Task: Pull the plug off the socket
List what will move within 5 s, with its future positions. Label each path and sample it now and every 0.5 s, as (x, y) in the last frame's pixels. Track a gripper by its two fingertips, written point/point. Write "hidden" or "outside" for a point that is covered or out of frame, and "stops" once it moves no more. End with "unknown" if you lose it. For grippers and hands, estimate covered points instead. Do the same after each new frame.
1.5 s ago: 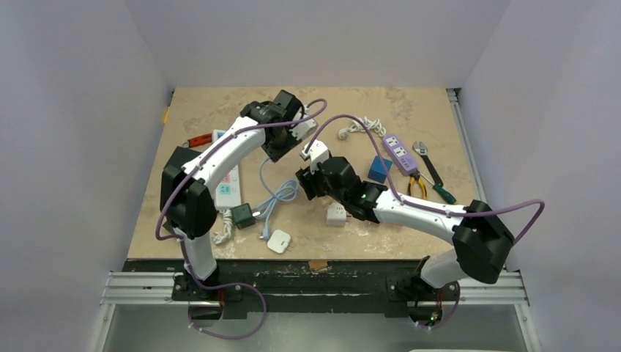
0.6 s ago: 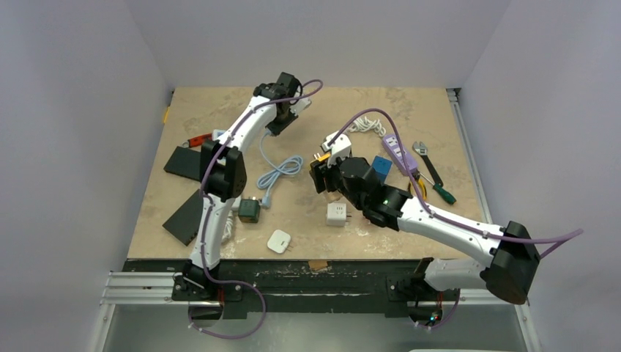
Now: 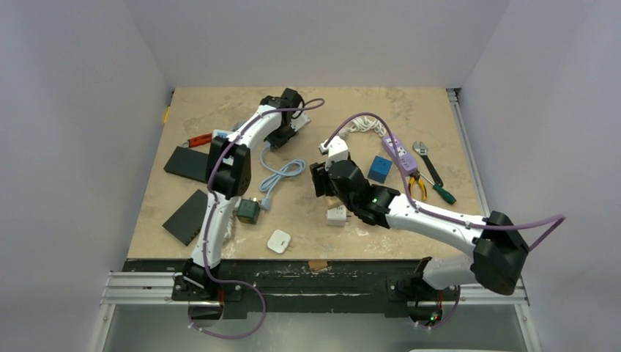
yellow cube socket: hidden hidden hidden hidden (317, 183) (320, 184) (324, 186) (327, 189) stops
beige cube plug: (334, 197) (328, 198) (322, 199) (315, 200) (311, 199) (310, 197) (309, 194) stops
robot's left gripper: (268, 143)/(274, 150) (255, 135)/(275, 149) (242, 131)/(265, 144) (238, 143)/(261, 156) (238, 149)/(260, 161) stops
robot's right gripper: (314, 176)/(330, 170) (302, 174)/(317, 171) (311, 181)/(326, 182) (305, 174)/(331, 177) (310, 169)/(332, 156) (306, 174)/(326, 161) (328, 169)/(346, 161) (325, 174)/(346, 158) (326, 195)/(332, 170) (325, 195)/(328, 171) (323, 199)/(325, 181)

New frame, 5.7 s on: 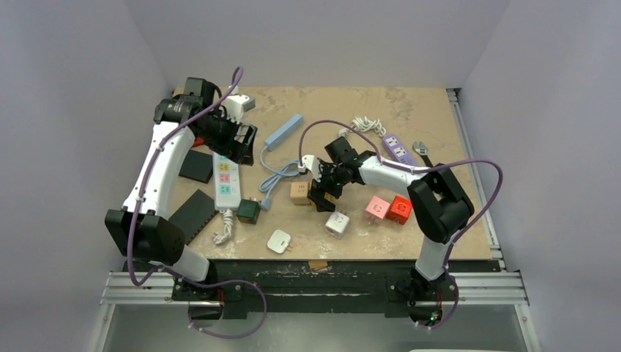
yellow cube socket: (318, 194) (315, 196) (312, 185) (297, 176) (283, 180) (273, 187) (269, 189) (265, 189) (264, 187) (262, 185) (268, 189)
beige cube plug: (300, 193) (298, 192) (295, 178) (277, 167) (261, 171) (251, 179) (247, 181) (244, 180) (241, 177) (239, 175) (245, 177)
robot's left gripper: (232, 151)/(253, 163) (230, 150)/(251, 162) (229, 146)/(249, 164) (221, 170)/(235, 206) (239, 162)/(244, 190) (252, 168)/(250, 195) (253, 157)/(251, 185) (259, 165)/(257, 184) stops
robot's right gripper: (317, 210)/(321, 187) (315, 205)/(318, 191) (310, 194)/(315, 181) (290, 168)/(296, 158) (275, 196)/(280, 185) (270, 197)/(277, 185) (266, 197)/(272, 183) (259, 199)/(266, 186) (255, 201)/(267, 179) (247, 196)/(259, 172) (249, 196)/(256, 182)

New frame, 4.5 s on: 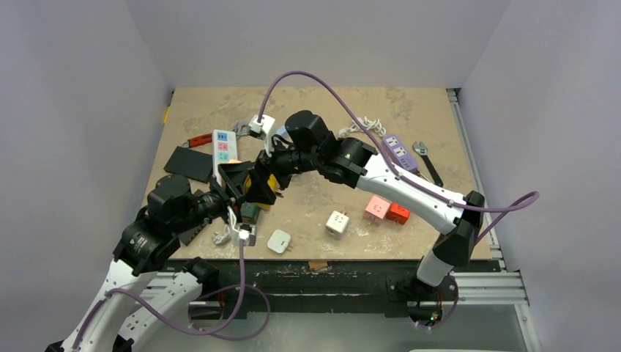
yellow cube socket: (261, 185) (269, 189) (277, 194) (281, 192) (304, 219) (321, 201) (332, 185) (343, 174) (353, 164) stops
beige cube plug: (239, 175) (246, 177) (253, 179) (258, 177) (243, 166) hidden hidden hidden (305, 193) stops
robot's left gripper: (254, 166)/(253, 182) (256, 168)/(254, 183) (266, 169)/(263, 184) (273, 168)/(269, 182) (260, 159)/(256, 173) (247, 155)/(244, 171) (262, 153)/(264, 171) (286, 180)/(290, 194) (306, 189)/(311, 203) (307, 187)/(315, 204) (299, 176)/(312, 195)
robot's right gripper: (246, 195)/(258, 171) (249, 197)/(256, 183) (261, 201)/(267, 186) (268, 200)/(274, 185) (287, 217)/(293, 202) (303, 218)/(309, 204) (329, 159)/(343, 155) (346, 152)/(361, 153) (345, 154)/(360, 155) stops

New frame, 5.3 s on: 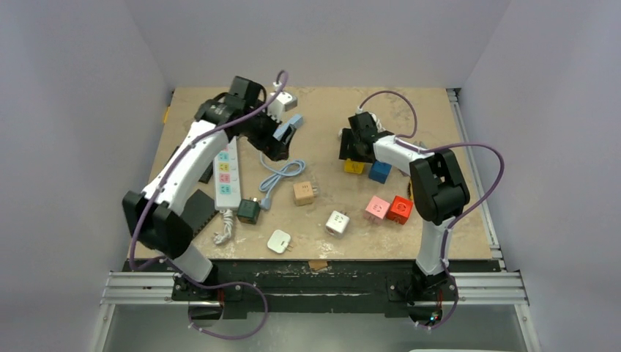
blue cube adapter: (379, 171) (391, 174) stops
robot's left gripper: (270, 141)/(289, 158) (225, 135)/(249, 143) (177, 144)/(202, 141) (167, 161)/(190, 153) (184, 172)/(208, 165) (199, 172)/(224, 169) (211, 174)/(237, 176) (213, 160)/(239, 165) stops
robot's right gripper: (343, 157)/(361, 159) (337, 154)/(361, 157) (376, 131)/(401, 137) (443, 147)/(466, 165) (431, 165)/(454, 181) (415, 164)/(440, 175) (413, 165)/(439, 176) (399, 161)/(426, 167) stops

